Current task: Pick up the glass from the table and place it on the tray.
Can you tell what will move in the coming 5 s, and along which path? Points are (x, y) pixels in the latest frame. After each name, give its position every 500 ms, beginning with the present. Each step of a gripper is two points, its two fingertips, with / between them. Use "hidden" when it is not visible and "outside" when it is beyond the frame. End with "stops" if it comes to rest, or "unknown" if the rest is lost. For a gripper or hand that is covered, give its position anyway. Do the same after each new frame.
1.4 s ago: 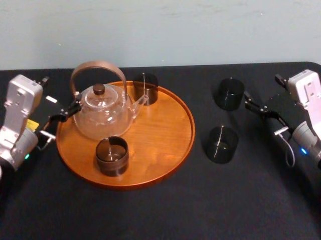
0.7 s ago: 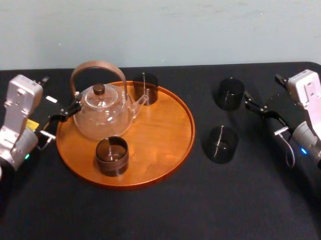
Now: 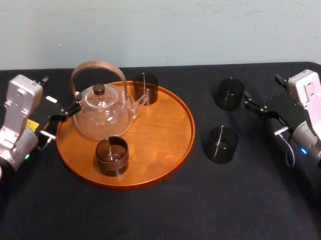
robot's right gripper: (248, 95)/(276, 80) (248, 97)/(276, 83) (241, 110)/(269, 94) (230, 127)/(257, 109) (218, 142)/(244, 123) (215, 150)/(240, 131) (215, 153)/(240, 135) (216, 153)/(241, 136) (219, 154)/(244, 137) (220, 157)/(245, 141) (215, 158)/(239, 142)

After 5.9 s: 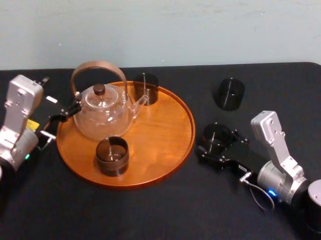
smoky glass cup: (217, 142) (215, 140) (210, 138) (194, 133) (178, 129) (166, 127) (159, 131) (151, 138) (148, 142) (148, 144) (148, 145)
robot's right gripper: (201, 149)/(223, 134) (203, 148)/(223, 134) (198, 143)/(218, 128) (179, 137)/(198, 119) (162, 136)/(181, 117) (153, 138)/(171, 119) (147, 142)/(165, 122) (138, 150)/(155, 129) (136, 154)/(153, 134) stops

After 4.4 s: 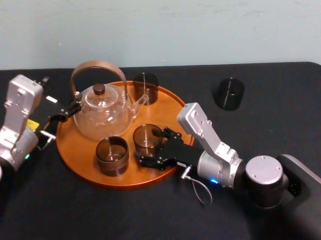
robot's right gripper: (136, 154)/(153, 134) (137, 154)/(153, 134) (136, 156)/(154, 133) (142, 163)/(160, 141) (161, 165)/(180, 144) (199, 144)/(222, 127) (226, 126)/(251, 113) (230, 115)/(255, 104) (227, 111)/(252, 101) (229, 109)/(254, 99) (230, 103)/(254, 94)

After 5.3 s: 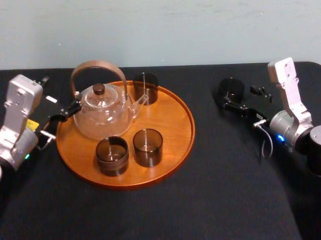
smoky glass cup: (230, 94) (230, 94) (230, 94) (230, 94) (230, 94) (227, 93) (213, 92) (198, 93) (183, 97) (174, 102) (169, 106)
robot's right gripper: (227, 100)/(251, 91) (223, 98)/(246, 89) (221, 96)/(244, 86) (219, 96)/(243, 86) (220, 95)/(242, 86) (219, 96)/(240, 87) (204, 96)/(224, 85) (188, 98)/(208, 84) (173, 102)/(193, 87) (164, 107)/(182, 92) (158, 111)/(176, 96)

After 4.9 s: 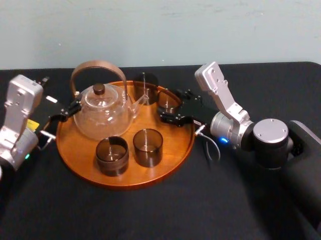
smoky glass cup: (170, 106) (166, 109) (164, 111) stops
robot's right gripper: (159, 111)/(177, 95) (156, 114)/(174, 99) (154, 117)/(172, 101) (154, 119)/(171, 103) (154, 122)/(172, 106) (155, 122)/(175, 106) (161, 125)/(180, 108) (165, 127)/(185, 109) (174, 123)/(194, 106) (193, 114)/(215, 98) (226, 101)/(251, 89)

